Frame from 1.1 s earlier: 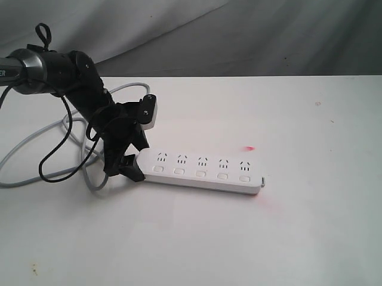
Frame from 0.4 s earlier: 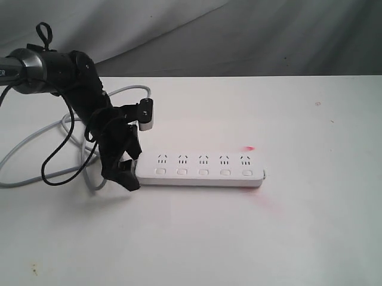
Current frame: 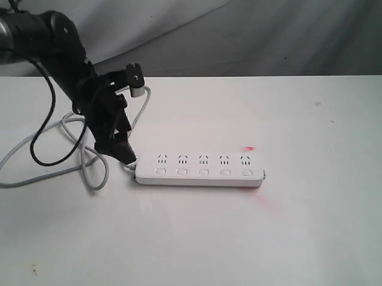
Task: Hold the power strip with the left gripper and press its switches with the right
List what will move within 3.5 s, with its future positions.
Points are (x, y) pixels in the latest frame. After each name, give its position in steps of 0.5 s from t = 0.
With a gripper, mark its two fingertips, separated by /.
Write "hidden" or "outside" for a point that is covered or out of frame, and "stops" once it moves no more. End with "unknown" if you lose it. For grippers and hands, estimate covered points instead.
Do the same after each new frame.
robot's left gripper: (128, 134)/(132, 164) (110, 87)/(112, 93) (114, 54)/(114, 54) (8, 30)/(8, 31) outside outside outside outside

